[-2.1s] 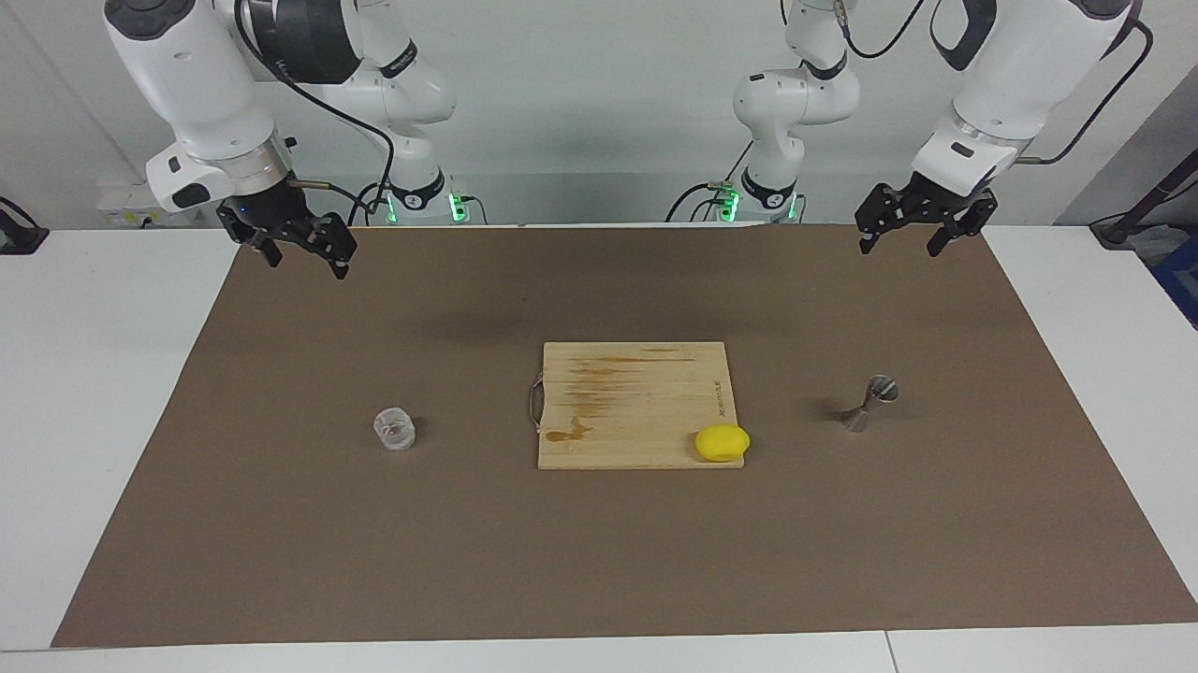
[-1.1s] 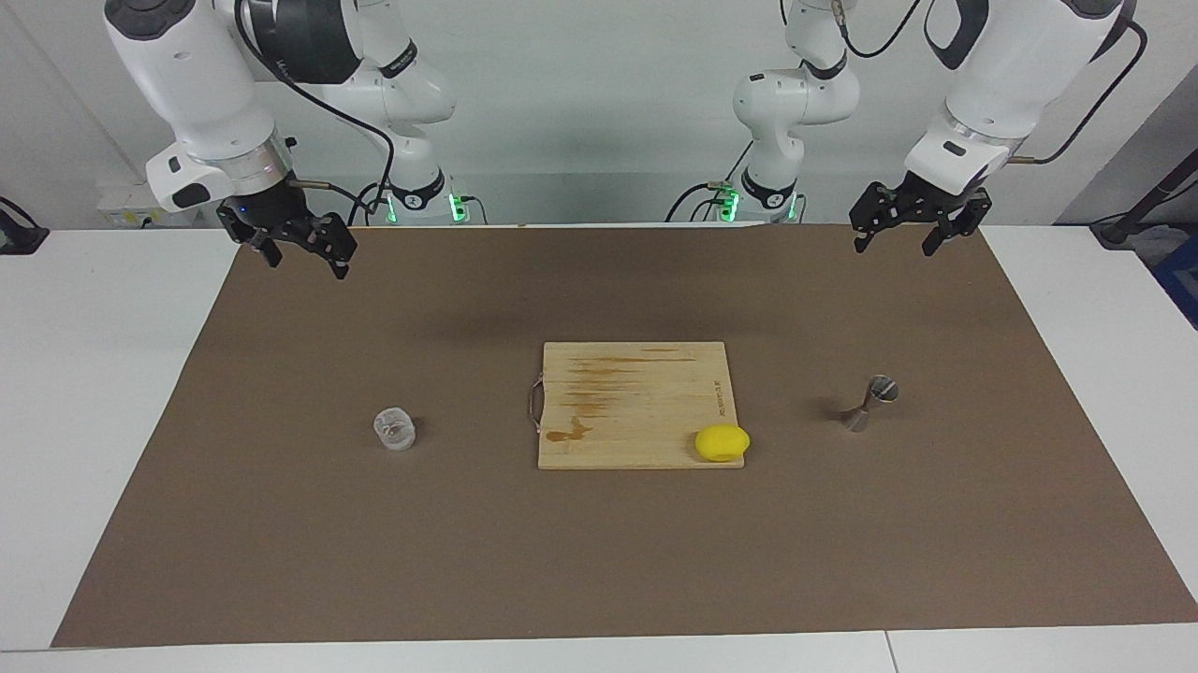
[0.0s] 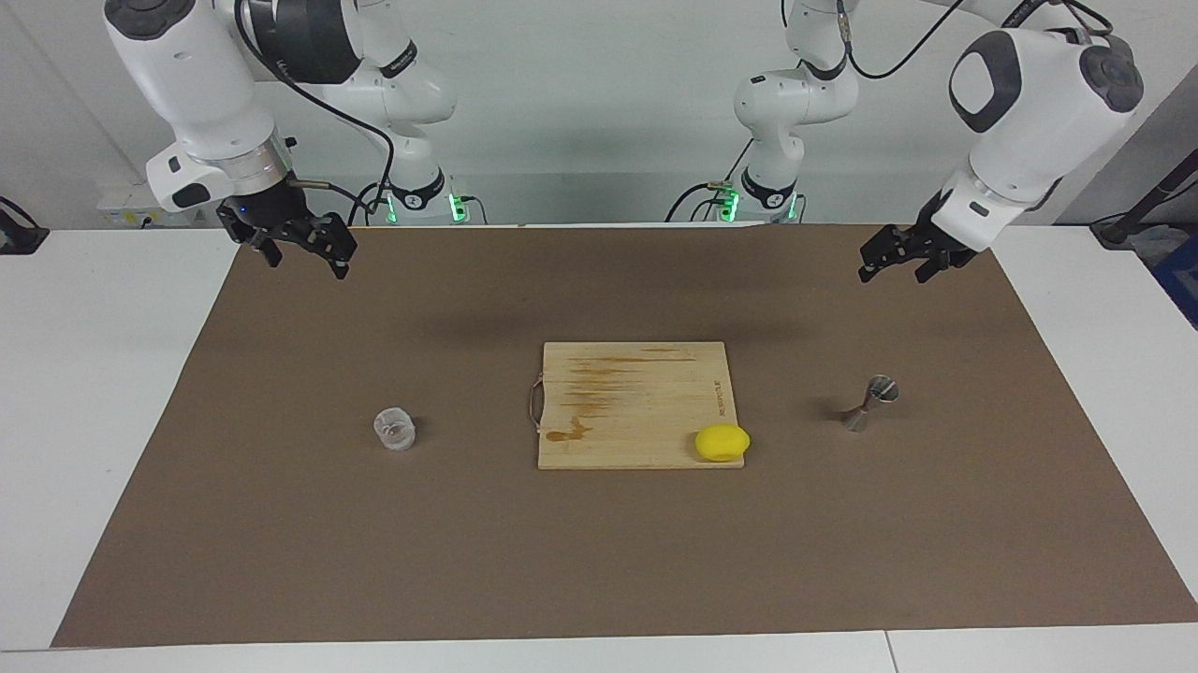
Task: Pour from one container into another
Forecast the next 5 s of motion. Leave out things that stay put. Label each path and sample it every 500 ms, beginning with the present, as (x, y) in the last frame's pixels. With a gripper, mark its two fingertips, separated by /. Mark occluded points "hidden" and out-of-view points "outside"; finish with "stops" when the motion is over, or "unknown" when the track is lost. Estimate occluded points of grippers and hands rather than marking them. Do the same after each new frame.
robot's left gripper: (866, 276)/(919, 276) (887, 312)/(923, 309) (889, 333)/(901, 314) (902, 366)/(896, 329) (925, 389)/(904, 342) (914, 410)/(892, 362) (907, 409)/(887, 364) (897, 410)/(878, 365) (887, 407)/(871, 366) stops

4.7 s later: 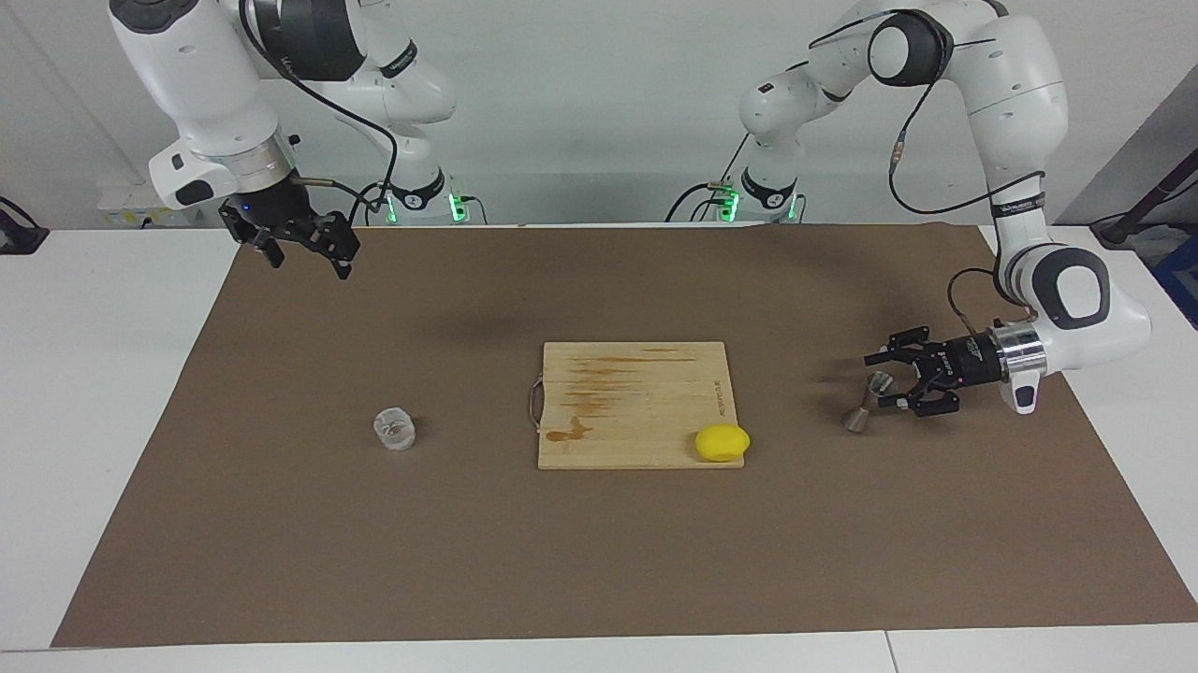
metal jigger: (869, 402) (867, 400) (865, 400) (863, 400) (844, 391) (781, 373) (692, 372) (625, 379) (594, 387) stops
robot's left gripper: (882, 403)/(868, 365) (879, 401)/(867, 368) (875, 397)/(866, 373) (874, 397)/(865, 372) (851, 385)/(845, 360) (776, 358)/(774, 333) (686, 357)/(683, 332) (621, 379)/(612, 352) (586, 389)/(575, 362) (585, 396)/(575, 369) (588, 402)/(576, 375)
robot's right gripper: (281, 263)/(344, 274) (276, 261)/(335, 275) (308, 259)/(348, 287) (333, 282)/(351, 327) (331, 325)/(334, 376) (341, 349)/(334, 400) (344, 367)/(340, 417) (352, 394)/(346, 442) (379, 408)/(374, 456) (394, 407)/(391, 453) (401, 405)/(399, 451)

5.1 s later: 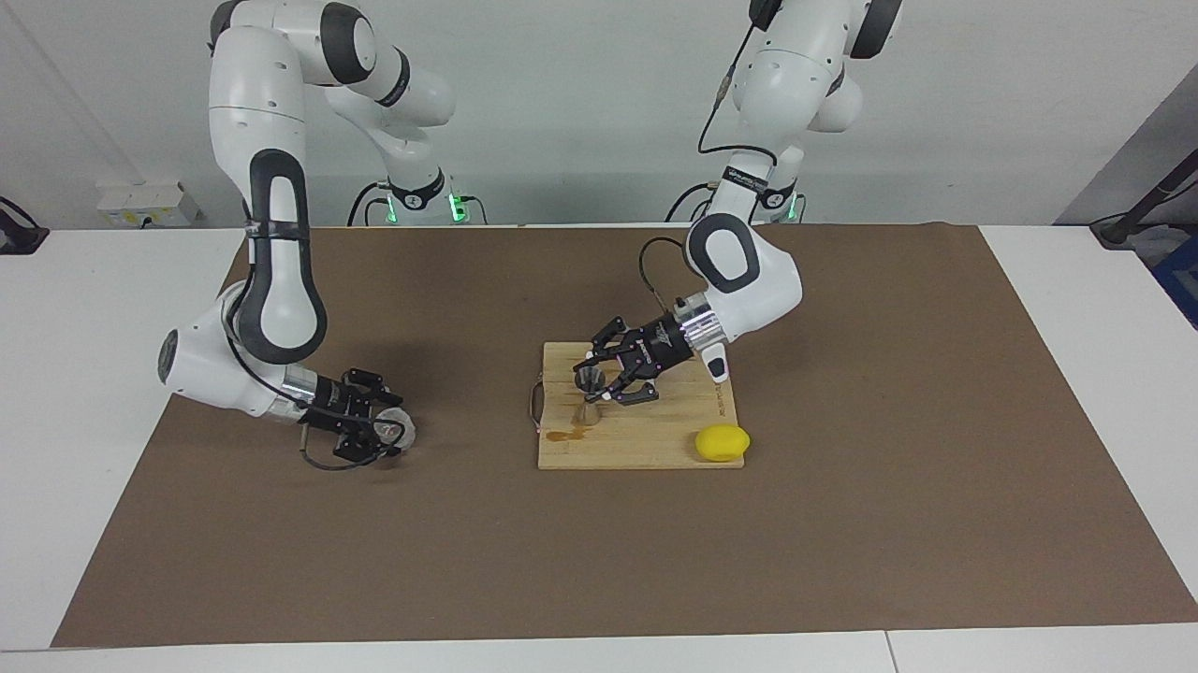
small clear glass: (395, 428) (394, 424) (402, 417) (423, 410) (447, 404) (494, 395) (530, 380) (560, 385) stops
robot's left gripper: (588, 402)/(577, 376) (595, 409)/(576, 362) (585, 400)/(566, 350) (607, 369)/(595, 318) (668, 350)/(676, 313) (725, 316)/(761, 301) (833, 299)/(890, 299) (887, 276)/(947, 275) (876, 253)/(938, 253) stops
robot's right gripper: (403, 405)/(401, 451) (405, 415)/(405, 444) (405, 416)/(403, 440) (426, 409)/(423, 436) (454, 406)/(450, 434) (506, 395)/(507, 423) (531, 381)/(536, 408) (549, 388)/(555, 415) (551, 387)/(558, 413) stops

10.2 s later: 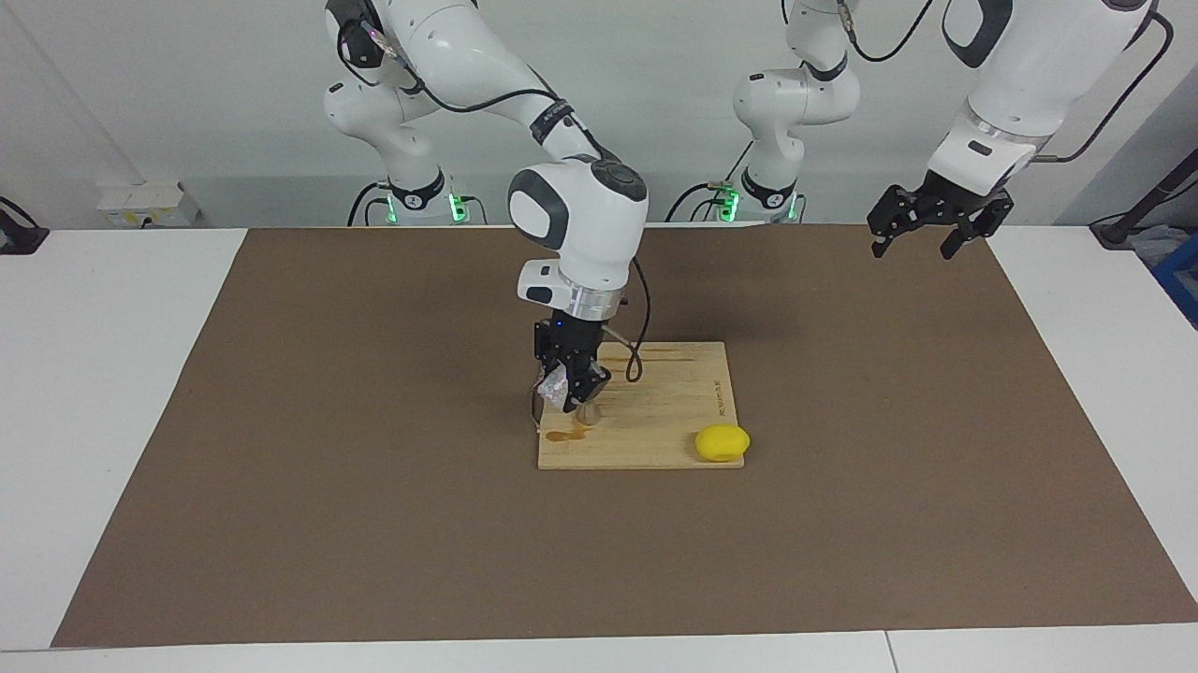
small clear glass: (556, 383) (559, 382) (556, 384) (541, 385) (491, 383) (431, 379) (397, 378) (384, 378) stops
robot's right gripper: (548, 390)/(567, 410) (555, 384)/(572, 404) (551, 385)/(564, 407) (540, 387)/(549, 411) (498, 390)/(501, 416) (442, 378)/(443, 403) (392, 375)/(393, 397) (386, 370)/(387, 407) (344, 357)/(351, 395) (313, 334)/(349, 357) (307, 309)/(362, 322)

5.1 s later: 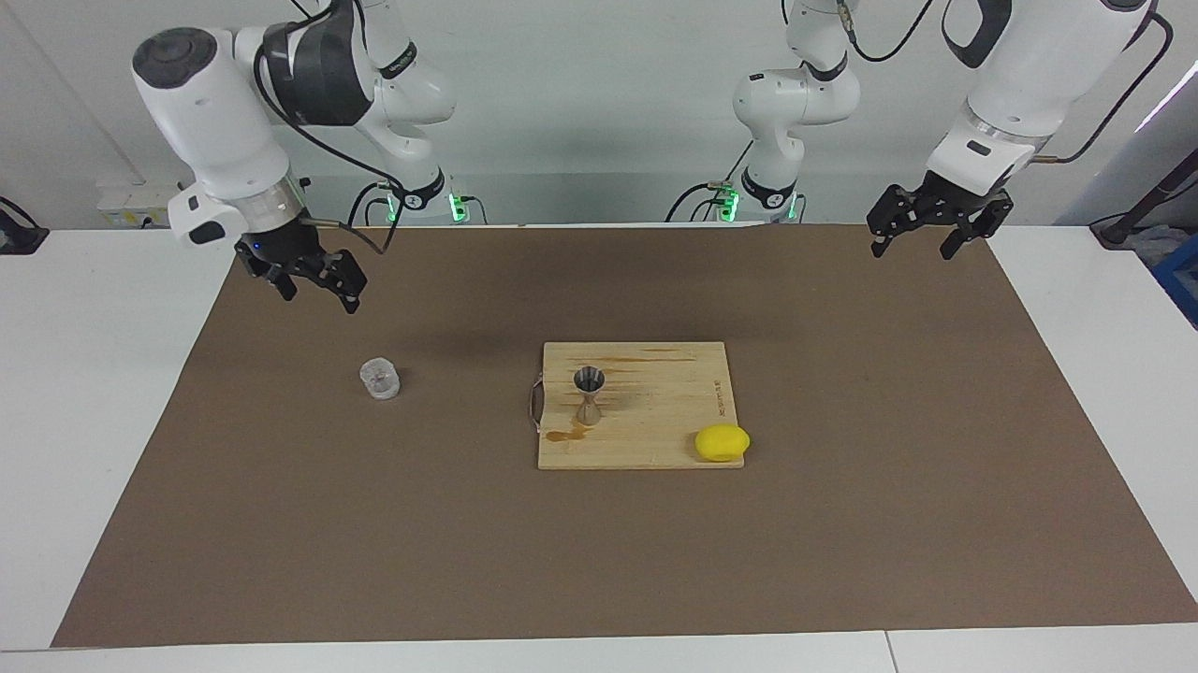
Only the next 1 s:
robot's right gripper: (297, 300)/(354, 312) (268, 253)/(331, 265) (277, 254)/(340, 264)

